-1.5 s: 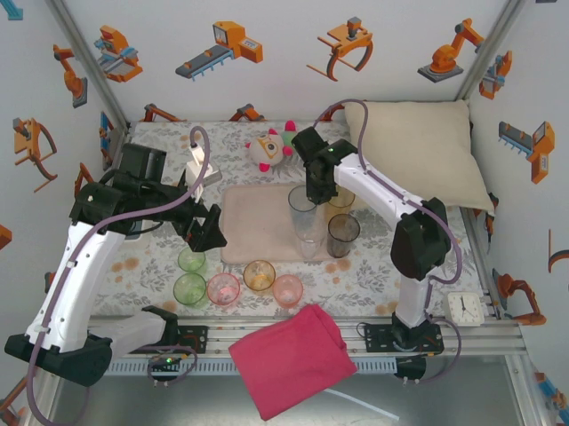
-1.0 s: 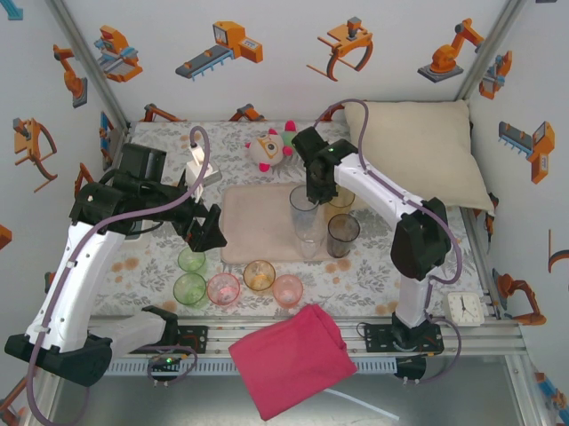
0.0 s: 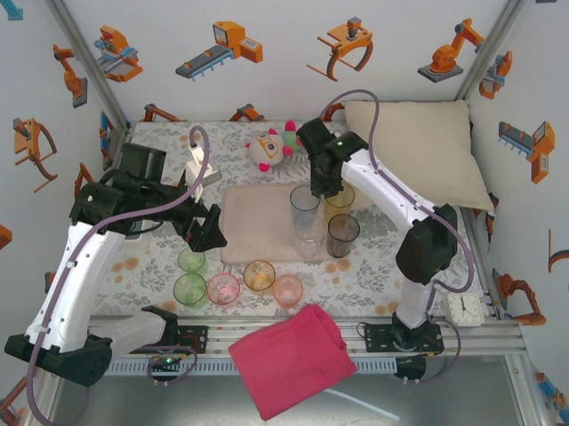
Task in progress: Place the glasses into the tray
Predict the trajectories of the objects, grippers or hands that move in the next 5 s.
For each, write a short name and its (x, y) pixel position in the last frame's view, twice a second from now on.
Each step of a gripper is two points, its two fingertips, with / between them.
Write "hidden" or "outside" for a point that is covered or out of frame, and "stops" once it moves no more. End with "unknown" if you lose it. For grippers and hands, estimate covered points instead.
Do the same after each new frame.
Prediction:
robot's left gripper: (213, 202)/(230, 227) (208, 200)/(227, 225) (208, 201)/(227, 227) (212, 212)/(231, 236) (232, 218)/(247, 241) (251, 225)/(266, 251) (253, 233)/(267, 256) (254, 236)/(266, 257) (255, 242)/(263, 257) (257, 246)/(262, 255) (258, 248)/(262, 256)
robot's right gripper: (321, 182)/(328, 182) (323, 177)/(331, 177) (347, 220)/(355, 219) (338, 242)/(346, 241) (341, 248)/(349, 248) (359, 256)/(366, 257) (357, 255)/(365, 255) (367, 253)/(375, 254) (372, 255)/(379, 256) stops

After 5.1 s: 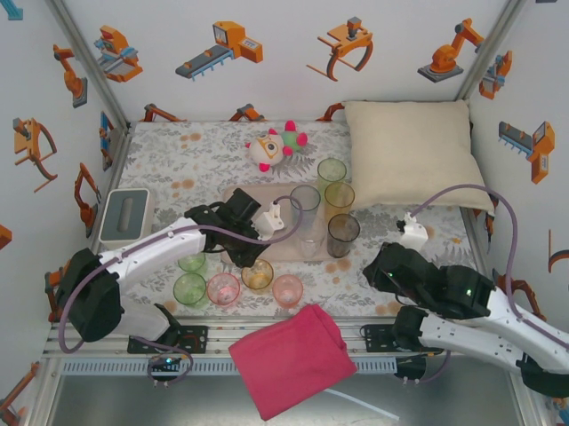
short amber glass: (257, 276) (256, 267) (255, 258) (254, 242) (257, 203) (269, 175) (279, 172) (290, 180) (295, 180) (298, 181) (299, 182)
robot's left gripper: (258, 249)/(262, 256) (258, 250)/(260, 253) (260, 241)/(262, 243) (255, 217)/(256, 220) (255, 178)/(257, 180) (266, 151)/(268, 153) (284, 152)/(286, 153) (292, 161)/(294, 163) (298, 158)/(300, 160) (300, 161)/(302, 164) (300, 161)/(303, 164)
robot's right gripper: (372, 256)/(379, 257) (373, 256)/(380, 257) (373, 257)/(380, 258) (377, 256)/(384, 257) (382, 255)/(389, 257) (389, 257)/(396, 259) stops

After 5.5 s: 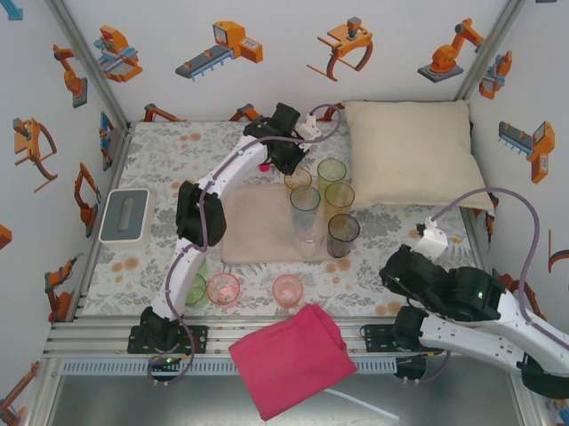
robot's left gripper: (300, 162)/(302, 165) (297, 159)/(305, 168) (295, 146)/(308, 161) (272, 128)/(292, 149) (252, 177)/(271, 206) (268, 231)/(279, 261) (281, 237)/(293, 266) (284, 240)/(297, 268) (286, 247)/(298, 272) (288, 254)/(298, 275) (290, 258)/(297, 274)
robot's right gripper: (391, 258)/(398, 260) (391, 257)/(398, 260) (393, 257)/(399, 259) (388, 254)/(395, 256) (380, 252)/(387, 254) (378, 258)/(385, 260) stops

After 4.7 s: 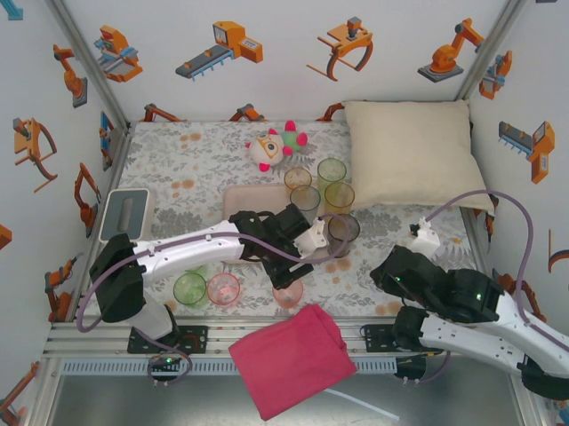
short salmon glass: (287, 291) (287, 291) (287, 291) (287, 291) (284, 290) (281, 289) (277, 279) (274, 260) (271, 245) (274, 241) (275, 241)
robot's left gripper: (290, 256)/(298, 276) (290, 259)/(297, 275) (291, 263)/(296, 275) (291, 266)/(295, 275) (292, 269)/(293, 271) (291, 268)/(292, 271) (285, 258)/(287, 261) (277, 238)/(278, 240) (273, 222)/(275, 224) stops

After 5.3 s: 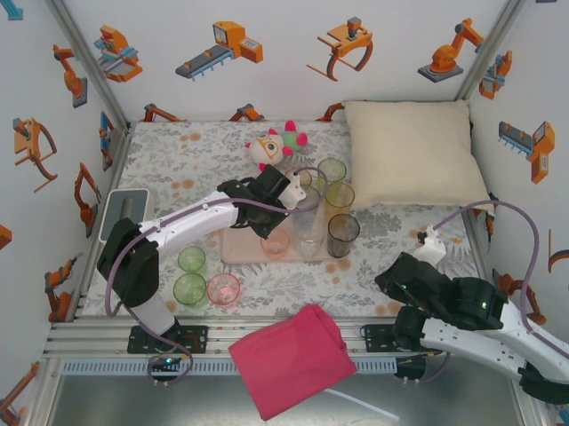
robot's left gripper: (277, 221)/(278, 223) (277, 221)/(279, 223) (276, 220)/(279, 224) (275, 220)/(280, 226) (276, 213)/(283, 222) (271, 197)/(282, 211) (255, 194)/(270, 215) (231, 226)/(243, 251) (227, 241)/(236, 265) (229, 247)/(237, 269) (232, 252)/(239, 272)

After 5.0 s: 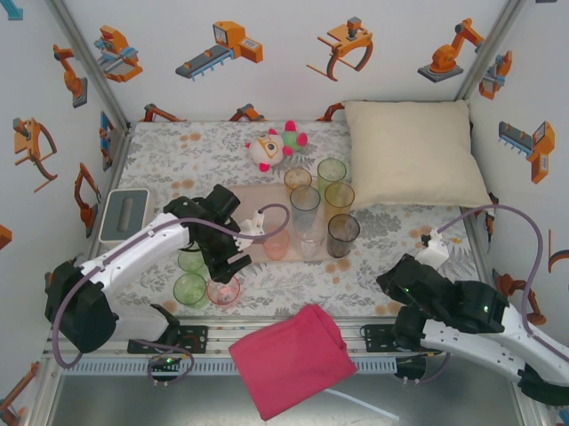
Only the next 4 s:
short clear pink glass: (223, 290) (223, 290) (223, 290) (224, 290) (228, 287) (229, 284) (227, 276) (222, 256) (225, 228)
robot's left gripper: (232, 253)/(239, 272) (233, 259)/(238, 275) (235, 262)/(239, 274) (237, 264)/(239, 273) (237, 265)/(237, 269) (237, 263)/(238, 265) (236, 255)/(237, 258) (228, 233)/(229, 235) (225, 203)/(226, 205)

